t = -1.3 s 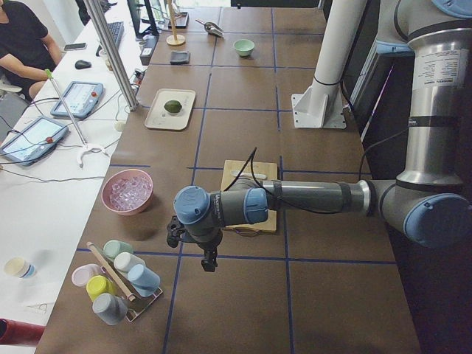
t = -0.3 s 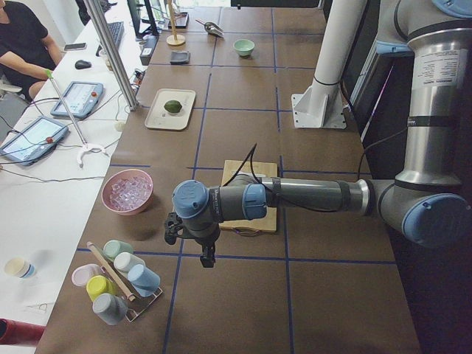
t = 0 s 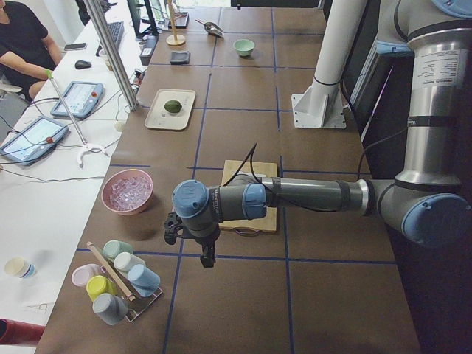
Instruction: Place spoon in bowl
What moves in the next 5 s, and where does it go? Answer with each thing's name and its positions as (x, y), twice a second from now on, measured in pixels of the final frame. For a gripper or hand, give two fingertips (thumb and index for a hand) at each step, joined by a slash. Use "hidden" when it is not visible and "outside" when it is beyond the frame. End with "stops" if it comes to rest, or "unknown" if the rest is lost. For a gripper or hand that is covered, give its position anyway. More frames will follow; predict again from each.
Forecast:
green bowl: (244, 48) (244, 48) (244, 48) (244, 48) (244, 48) (244, 51) (243, 55) (243, 69) (242, 86) (241, 102) (240, 103)
hand on the left: (51, 73)/(54, 77) (51, 73)/(54, 76) (51, 73)/(54, 76) (52, 72)/(55, 76) (53, 67)/(58, 69) (57, 58)/(62, 60) (61, 47)/(67, 49) (62, 46)/(68, 48) (62, 45)/(68, 48) (62, 45)/(68, 48) (66, 42)/(76, 45)
robot's left gripper: (213, 261)/(213, 233) (211, 259)/(212, 232) (210, 257)/(211, 230) (209, 256)/(211, 229) (209, 256)/(211, 229) (209, 256)/(210, 229) (209, 255)/(210, 228) (209, 255)/(210, 228) (209, 255)/(210, 228) (209, 255)/(211, 228) (209, 245)/(211, 219)
robot's right gripper: (241, 10)/(241, 5) (240, 18)/(240, 13) (243, 32)/(243, 27) (246, 41)/(246, 36) (245, 45)/(245, 41) (245, 44)/(245, 43) (245, 50)/(245, 50) (248, 82)/(248, 81) (247, 95)/(247, 95) (246, 98)/(246, 97) (242, 94)/(246, 90)

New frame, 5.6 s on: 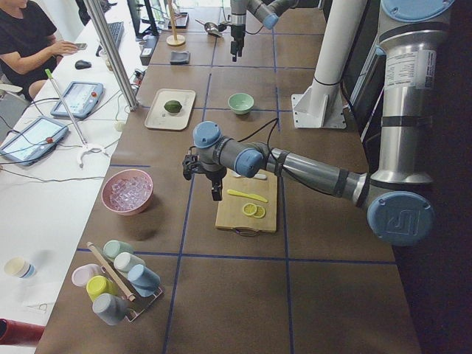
white spoon: (249, 176) (249, 176) (249, 176) (249, 176) (249, 176) (249, 176) (248, 175) (248, 173) (246, 155) (241, 117) (242, 100)
hand on the left: (69, 44)/(78, 47) (69, 44)/(78, 47) (69, 44)/(78, 47) (68, 43)/(77, 47) (64, 41)/(72, 46) (60, 40)/(68, 45) (57, 39)/(64, 44) (57, 48)/(63, 52) (54, 57)/(59, 61) (47, 67)/(52, 72) (46, 69)/(50, 74)
hand on the right: (57, 56)/(59, 62) (57, 56)/(59, 62) (57, 56)/(59, 62) (57, 56)/(59, 62) (56, 56)/(59, 62) (56, 56)/(58, 62) (56, 56)/(58, 62) (54, 59)/(56, 64) (52, 63)/(54, 68) (50, 67)/(51, 72) (49, 69)/(51, 73)
robot's left gripper: (220, 199)/(221, 179) (231, 186)/(232, 170) (238, 176)/(242, 162) (242, 175)/(246, 163) (242, 178)/(247, 166) (243, 179)/(247, 168) (245, 178)/(246, 173) (245, 175)/(246, 173) (241, 149)/(242, 147) (239, 113)/(239, 111) (242, 101)/(242, 99)
robot's right gripper: (236, 63)/(241, 58) (236, 54)/(239, 48) (235, 53)/(238, 47) (235, 53)/(238, 47) (235, 53)/(238, 47) (235, 53)/(238, 47) (235, 53)/(238, 47) (235, 53)/(238, 47) (235, 52)/(238, 46) stops

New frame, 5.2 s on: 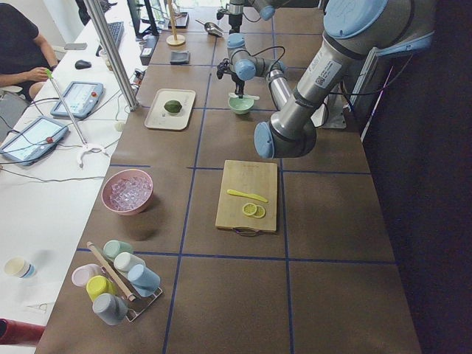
robot's left gripper: (242, 99)/(242, 97) (240, 100)/(240, 98) (239, 102)/(241, 96) (225, 109)/(228, 97) (205, 147)/(212, 132) (183, 194)/(195, 177) (179, 249)/(188, 223) (191, 271)/(196, 242) (199, 262)/(202, 234) (213, 259)/(216, 232) (216, 265)/(220, 238)
robot's right gripper: (233, 50)/(237, 44) (233, 50)/(237, 44) (233, 50)/(237, 44) (233, 46)/(236, 40) (233, 29)/(234, 23) (236, 14)/(234, 8) (239, 9)/(236, 3) stops

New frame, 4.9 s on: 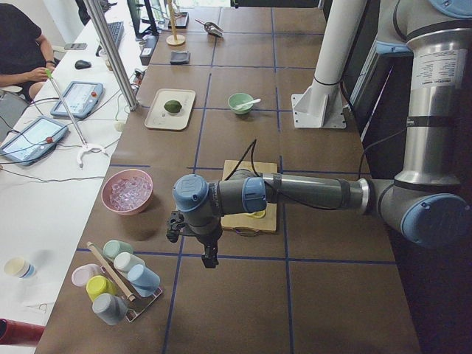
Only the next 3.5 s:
hand on the right: (45, 67)/(46, 72) (45, 67)/(46, 72) (45, 67)/(46, 72) (45, 67)/(46, 72) (45, 67)/(46, 72) (45, 67)/(46, 72) (22, 34)/(20, 34) (4, 9)/(0, 5)

